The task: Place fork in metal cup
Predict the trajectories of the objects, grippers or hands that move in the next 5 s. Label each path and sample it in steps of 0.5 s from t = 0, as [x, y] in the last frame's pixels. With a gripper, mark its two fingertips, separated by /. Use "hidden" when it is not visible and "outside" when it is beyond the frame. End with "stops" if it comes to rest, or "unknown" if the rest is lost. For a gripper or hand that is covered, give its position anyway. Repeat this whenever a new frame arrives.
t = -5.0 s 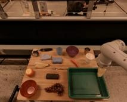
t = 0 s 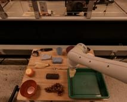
robot's right gripper: [71, 75]/[66, 62] [67, 74]/[62, 61] [64, 73]/[60, 60] [64, 72]/[59, 59] [63, 71]/[59, 59] [62, 71]/[58, 58] [62, 70]/[59, 58] [62, 70]/[60, 58] [63, 70]/[60, 58] [63, 70]/[61, 59] [64, 70]/[62, 59]

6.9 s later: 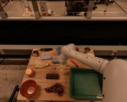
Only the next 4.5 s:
metal fork: [60, 69] [60, 69] [60, 69] [60, 69] [60, 69] [60, 69] [60, 69] [60, 69] [60, 69] [62, 67]
robot's right gripper: [60, 71]/[57, 60] [60, 71]/[57, 61] [62, 70]/[59, 59] [61, 73]/[59, 62] [60, 71]/[58, 63] [59, 71]/[57, 64] [59, 71]/[58, 64] [59, 71]/[58, 66] [59, 68]/[59, 68] [60, 66]/[60, 66]

